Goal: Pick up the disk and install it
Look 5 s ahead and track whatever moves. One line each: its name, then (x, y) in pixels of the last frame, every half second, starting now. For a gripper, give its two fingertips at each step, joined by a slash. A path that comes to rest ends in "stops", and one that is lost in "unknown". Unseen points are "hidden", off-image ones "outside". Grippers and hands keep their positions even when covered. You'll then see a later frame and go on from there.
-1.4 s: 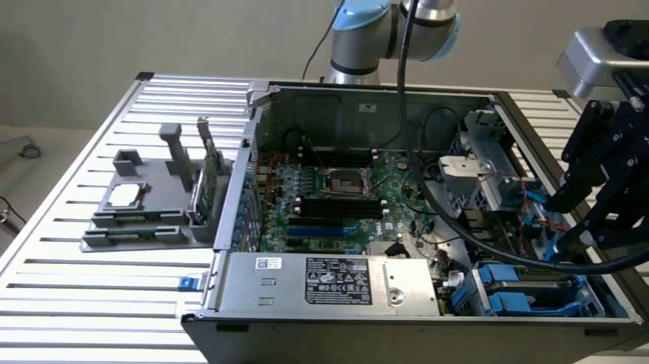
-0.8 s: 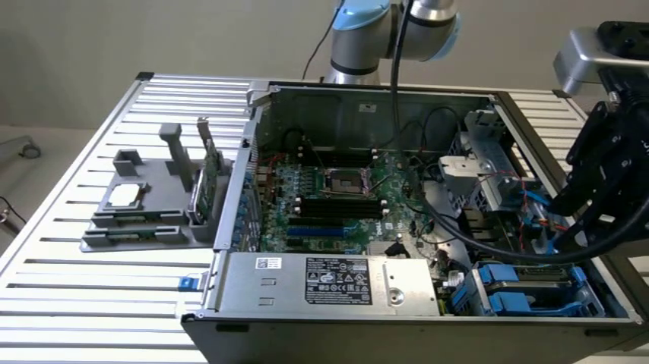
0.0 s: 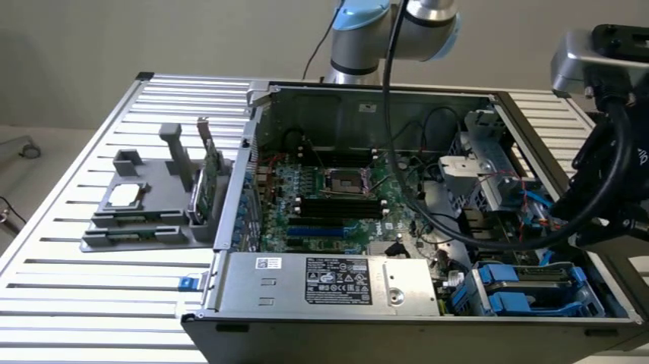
gripper: (560, 217)/(560, 249) (561, 220)/(557, 250) (561, 223)/(554, 252) (561, 228)/(550, 254) (561, 232)/(546, 257) (561, 237)/(543, 259) (561, 241)/(539, 261) (560, 246)/(536, 263) (559, 251)/(532, 265) (559, 255)/(529, 267) (559, 259)/(528, 267)

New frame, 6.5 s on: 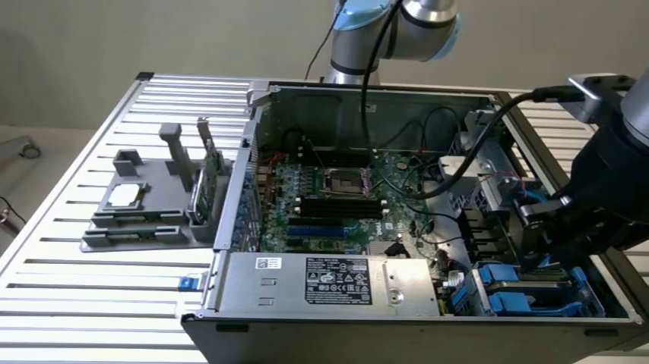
gripper: (561, 260)/(525, 263) (562, 261)/(525, 261) (563, 261)/(525, 260) (565, 259)/(527, 258) (567, 257)/(529, 255) (567, 256)/(528, 253) (566, 254)/(527, 251) (570, 251)/(530, 247) (577, 244)/(536, 239) stops

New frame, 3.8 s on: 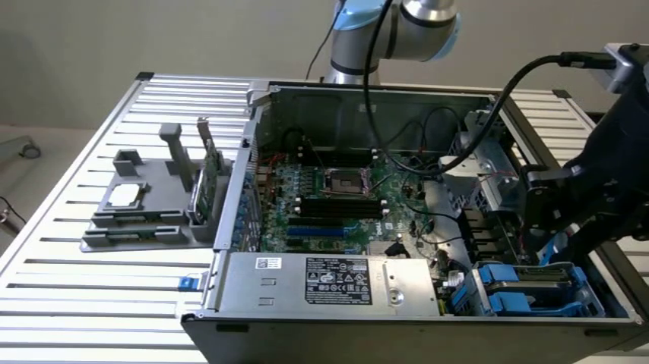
gripper: (575, 246)/(534, 242) (579, 242)/(537, 237) (578, 240)/(537, 235) (580, 238)/(539, 233) (581, 235)/(541, 230) (582, 231)/(542, 226) (585, 229)/(545, 224) (584, 233)/(544, 226) (582, 239)/(542, 230) (580, 242)/(540, 232) (578, 246)/(538, 235)

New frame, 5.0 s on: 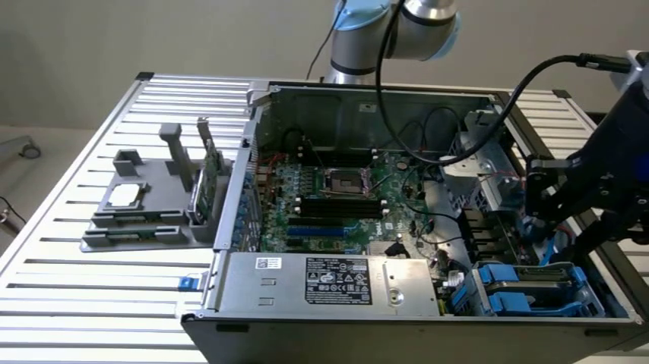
gripper: (578, 246)/(538, 235) (572, 248)/(533, 238) (571, 247)/(532, 237) (569, 246)/(530, 235) (568, 244)/(529, 233) (568, 242)/(531, 232) (560, 240)/(538, 234) (560, 239)/(538, 233) (555, 238)/(543, 235) stops

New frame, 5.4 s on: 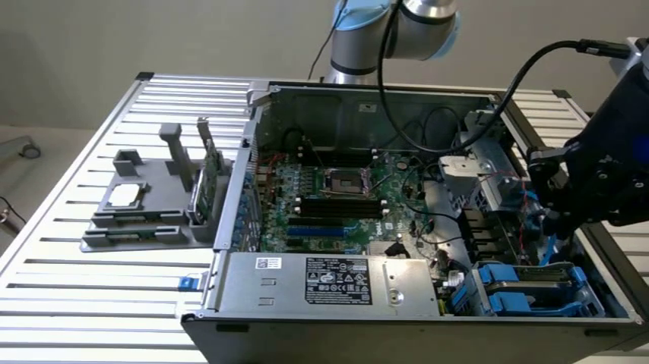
gripper: (557, 231)/(550, 229) (555, 230)/(548, 228) (556, 231)/(549, 229) (558, 234)/(551, 232) (561, 241)/(554, 239) (563, 247)/(555, 245) (561, 253)/(553, 250) (558, 256)/(551, 254) (556, 259)/(548, 257) (555, 262)/(543, 259) (565, 267)/(533, 257)

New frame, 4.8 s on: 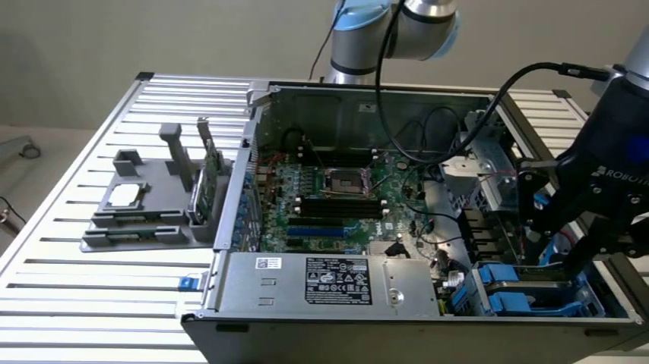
gripper: (563, 266)/(534, 257) (568, 268)/(532, 257) (576, 269)/(540, 257) (584, 268)/(548, 257) (585, 266)/(549, 254) (584, 265)/(549, 253) (583, 266)/(548, 252) (584, 266)/(549, 251) (590, 266)/(554, 251) stops

